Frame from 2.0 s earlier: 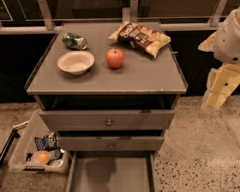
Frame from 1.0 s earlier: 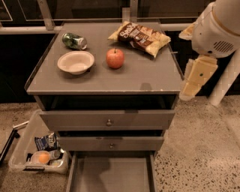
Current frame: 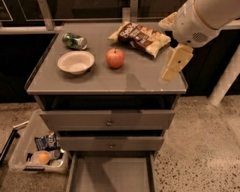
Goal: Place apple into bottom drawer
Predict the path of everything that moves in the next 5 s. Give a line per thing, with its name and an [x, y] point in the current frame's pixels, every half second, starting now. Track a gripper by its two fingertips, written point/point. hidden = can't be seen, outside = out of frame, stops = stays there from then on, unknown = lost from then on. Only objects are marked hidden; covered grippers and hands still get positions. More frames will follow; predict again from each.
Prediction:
robot gripper: [164, 82]/[159, 24] [152, 79]/[151, 24] [140, 75]/[144, 25] [137, 75]/[141, 27] [134, 74]/[137, 28] [130, 73]/[134, 32] [126, 72]/[132, 36] [121, 72]/[128, 38] [117, 72]/[124, 41] [116, 72]/[121, 46] [114, 68]/[117, 52]

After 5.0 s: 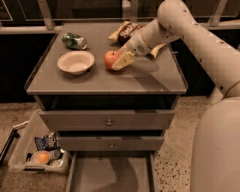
red apple: [113, 60] [113, 60] [115, 57] [119, 54] [123, 50] [140, 56] [156, 75] [154, 79] [147, 92] [143, 113] [140, 128]
robot gripper: [114, 68]/[117, 52] [114, 67]/[116, 52] [117, 65]/[119, 50] [121, 62]/[123, 46] [125, 59]/[127, 42] [143, 67]/[143, 46] [159, 87]/[159, 62] [157, 91]/[157, 66] [150, 104]/[151, 78] [145, 127]/[148, 101] [141, 141]/[145, 117]

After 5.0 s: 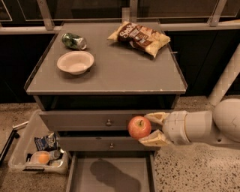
red apple: [140, 128] [137, 134] [134, 140] [132, 146] [132, 151] [133, 155] [134, 156] [133, 158] [129, 163] [127, 168] [125, 172]
robot gripper: [141, 141]/[145, 117] [137, 146]/[142, 124] [134, 151]/[139, 131] [131, 156]/[138, 138] [131, 161]/[138, 144] [131, 165]/[138, 148] [134, 166]/[139, 149] [133, 167]/[138, 151] [129, 172]/[134, 156] [126, 177]/[132, 162] [123, 180]/[130, 165]

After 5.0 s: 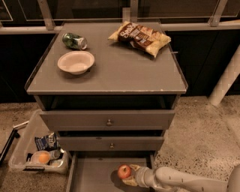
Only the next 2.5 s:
red apple: [125, 172] [122, 175] [121, 176] stops
robot gripper: [123, 180]/[130, 165] [121, 183]/[127, 168] [120, 184]/[126, 169] stops

